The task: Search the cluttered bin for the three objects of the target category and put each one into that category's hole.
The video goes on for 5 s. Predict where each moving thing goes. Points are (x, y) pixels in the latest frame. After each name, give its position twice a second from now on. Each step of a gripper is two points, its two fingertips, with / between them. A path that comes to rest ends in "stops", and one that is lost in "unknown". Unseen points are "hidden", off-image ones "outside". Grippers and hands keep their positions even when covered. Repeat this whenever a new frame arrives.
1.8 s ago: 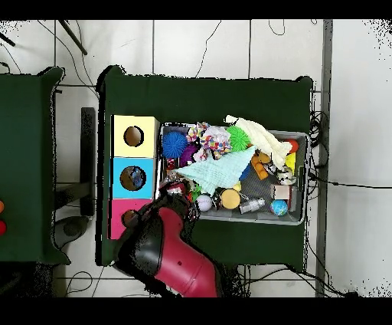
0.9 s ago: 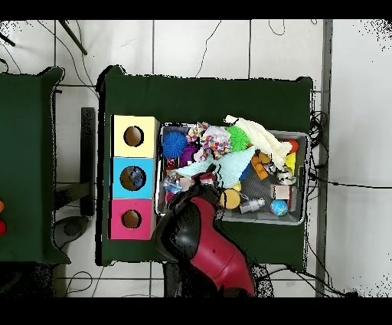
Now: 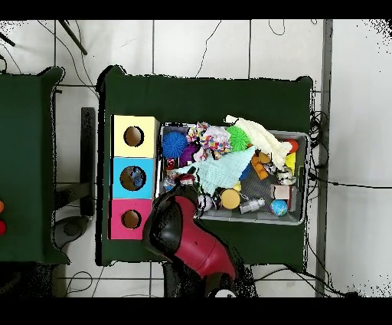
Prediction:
gripper: (198, 172)/(202, 184) (193, 173)/(196, 184) (186, 175)/(189, 187) (183, 176)/(186, 188) (184, 177)/(186, 188) (185, 177)/(187, 188) (183, 176)/(186, 187) (178, 175)/(181, 186) (174, 175)/(177, 186) stops

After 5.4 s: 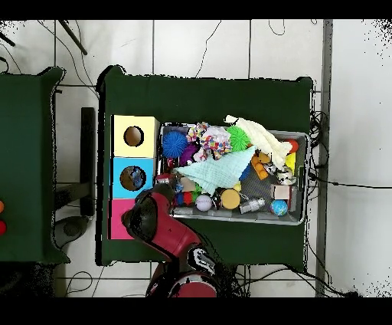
gripper: (173, 172)/(176, 182) (175, 178)/(175, 178) (175, 178)/(175, 178) (173, 173)/(176, 182) (173, 172)/(176, 182) (174, 170)/(176, 180) (175, 167)/(177, 175) (178, 172)/(178, 172) (184, 176)/(184, 176) (188, 174)/(189, 183) (192, 171)/(193, 183)

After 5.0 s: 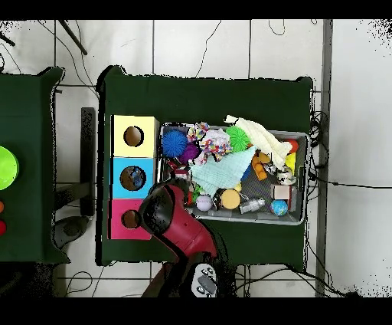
gripper: (192, 171)/(193, 183) (193, 170)/(194, 182) (196, 169)/(198, 181) (201, 168)/(206, 178) (218, 157)/(227, 167) (211, 146)/(223, 153) (196, 134)/(209, 140) (187, 140)/(200, 144) (161, 152)/(175, 154) (158, 166)/(172, 167) (179, 166)/(192, 167)

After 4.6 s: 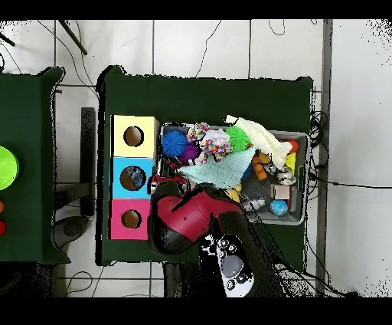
gripper: (161, 168)/(174, 168) (184, 166)/(197, 168) (192, 176)/(204, 177) (191, 183)/(203, 184) (193, 188)/(204, 189) (192, 187)/(203, 189) (191, 186)/(202, 188) (191, 185)/(202, 187) (191, 185)/(202, 187) (203, 178)/(215, 181) (217, 172)/(229, 175)

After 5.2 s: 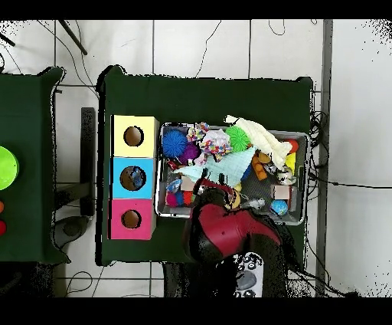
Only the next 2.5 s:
gripper: (213, 170)/(225, 174) (191, 173)/(204, 176) (184, 178)/(196, 181) (180, 182)/(191, 185) stops

